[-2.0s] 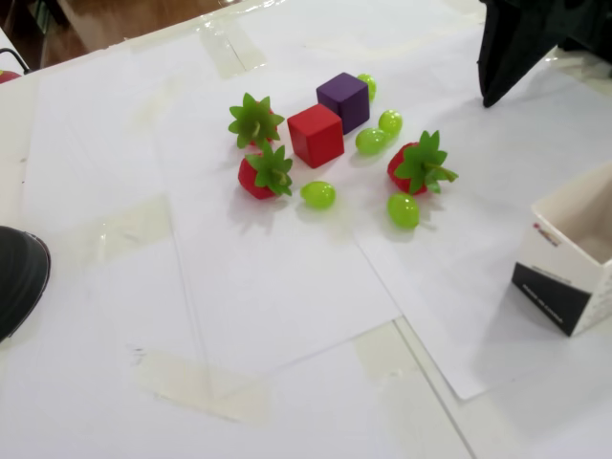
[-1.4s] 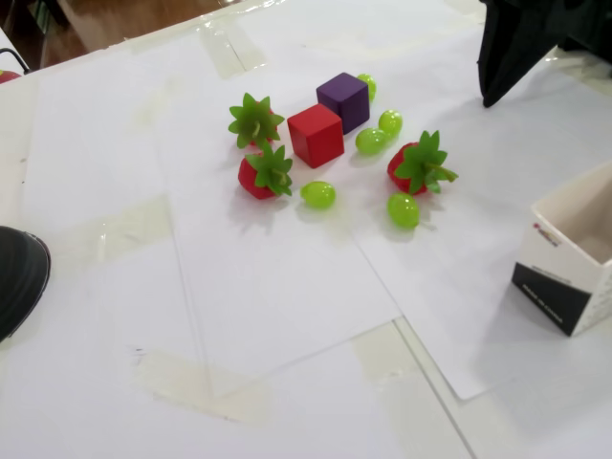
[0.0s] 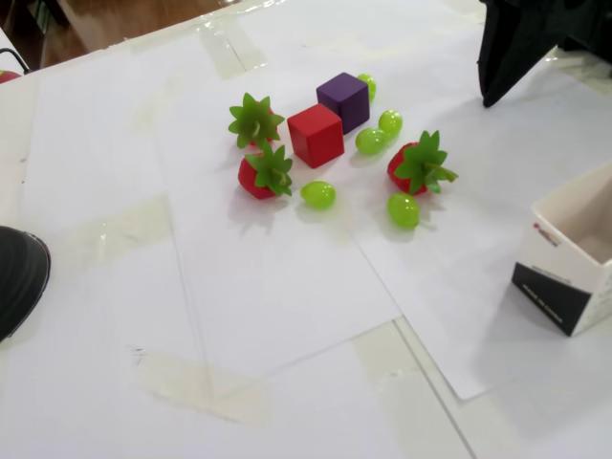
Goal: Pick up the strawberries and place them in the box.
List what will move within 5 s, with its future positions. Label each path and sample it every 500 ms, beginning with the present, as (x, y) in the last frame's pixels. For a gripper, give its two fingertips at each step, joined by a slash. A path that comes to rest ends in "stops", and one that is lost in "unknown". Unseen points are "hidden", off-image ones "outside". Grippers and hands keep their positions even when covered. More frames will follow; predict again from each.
red toy strawberry: (256, 125) (256, 125) (256, 125) (256, 125) (256, 125) (256, 125) (256, 125) (256, 125) (255, 125) (246, 125) (223, 132)
black robot gripper: (483, 97)/(487, 105) (482, 93)/(486, 102) (480, 85)/(484, 94) (479, 79)/(483, 89) outside outside (238, 59)/(267, 83) (231, 70)/(268, 102) (242, 102)/(276, 133) (242, 110)/(270, 138) (248, 125)/(270, 146)

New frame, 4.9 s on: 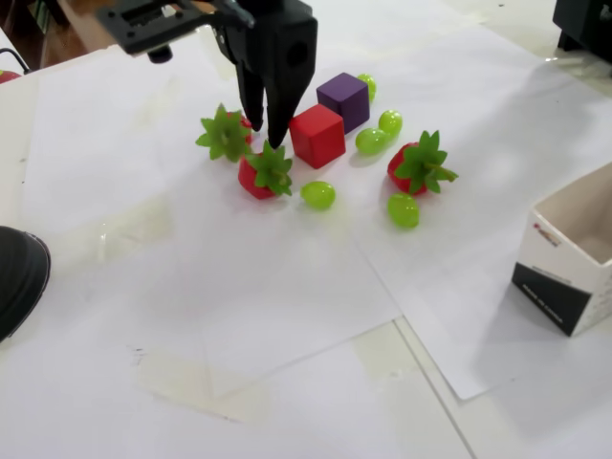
red toy strawberry: (229, 132) (201, 131) (185, 128) (182, 128) (184, 128) (176, 135) (171, 143) (170, 153) (169, 155) (169, 155) (173, 157)
black robot gripper: (256, 129)/(274, 146) (214, 108)/(251, 144) (170, 110)/(215, 154) (162, 107)/(204, 151) (185, 114)/(217, 146) (173, 118)/(203, 153) (172, 126)/(196, 155) (190, 138)/(199, 151) (156, 125)/(180, 150) (147, 135)/(180, 173) (152, 154)/(186, 195)

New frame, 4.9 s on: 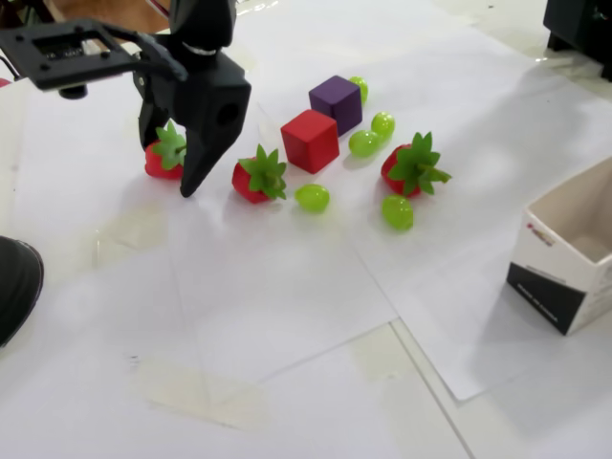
red toy strawberry: (168, 156) (194, 161) (216, 165) (216, 162) (218, 161) (215, 141) (266, 33) (469, 49) (610, 117) (606, 182) (602, 196)
black robot gripper: (148, 150)/(185, 195) (167, 169)/(188, 197) (186, 177)/(202, 197) (193, 161)/(222, 191) (202, 161)/(229, 188) (198, 142)/(226, 169) (241, 37)/(289, 57) (435, 72)/(480, 92) (573, 126)/(610, 153) (553, 132)/(610, 166) (446, 93)/(544, 128)

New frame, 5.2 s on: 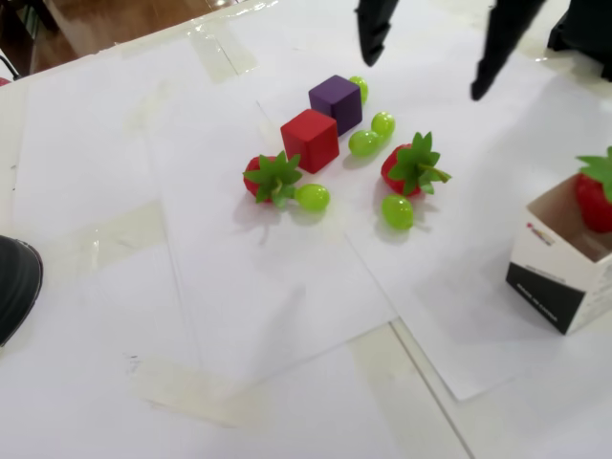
red toy strawberry: (409, 168) (409, 168) (409, 168) (413, 170) (423, 158) (431, 122) (524, 70) (593, 89) (609, 163) (585, 199) (568, 209)
white and black cardboard box: (576, 248) (576, 248) (576, 248) (576, 248) (576, 248) (576, 248) (576, 248) (577, 247) (578, 247) (577, 253) (574, 260)
black robot gripper: (369, 64)/(476, 98) (352, 108)/(426, 145) (373, 136)/(447, 168) (380, 163)/(443, 192) (392, 160)/(448, 186) (397, 126)/(462, 158) (480, 93)/(554, 124) (547, 118)/(610, 145) (570, 181)/(610, 206) (552, 191)/(610, 222) (529, 121)/(610, 156)

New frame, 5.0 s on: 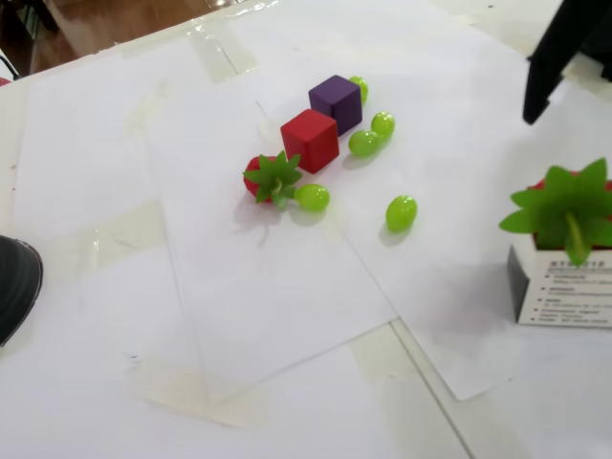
red toy strawberry: (568, 209) (568, 209) (568, 209) (568, 209) (568, 209) (568, 209) (568, 209) (569, 209) (569, 217) (565, 230) (563, 231)
red toy strawberry: (270, 178) (270, 178) (270, 178) (268, 179) (266, 180) (275, 173) (327, 137) (448, 117) (591, 148) (606, 188) (606, 186)
white and black cardboard box: (574, 260) (574, 260) (574, 260) (574, 260) (574, 260) (574, 260) (574, 260) (574, 260) (573, 263) (570, 268) (568, 272)
black robot gripper: (529, 121)/(610, 156) (350, 59)/(463, 93) (262, 113)/(332, 150) (245, 137)/(298, 173) (244, 155)/(287, 188) (252, 164)/(291, 193) (295, 138)/(353, 162) (398, 128)/(476, 150) (527, 159)/(609, 184) (540, 164)/(610, 190) (523, 86)/(610, 120)

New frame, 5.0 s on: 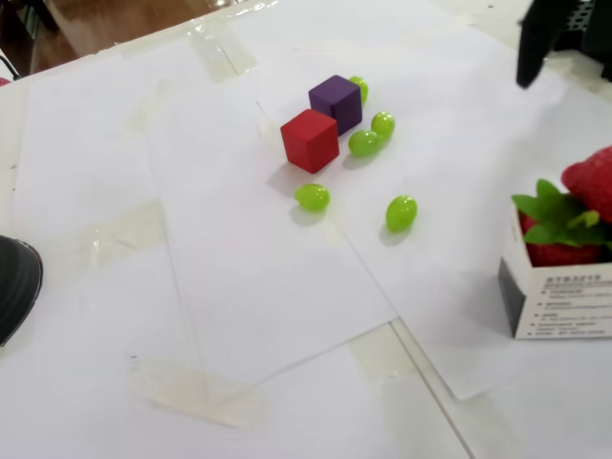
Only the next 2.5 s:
black robot gripper: (523, 86)/(610, 120) (494, 44)/(549, 62) (486, 76)/(491, 86) (470, 96)/(475, 105) (481, 102)/(485, 111) (482, 101)/(487, 110)

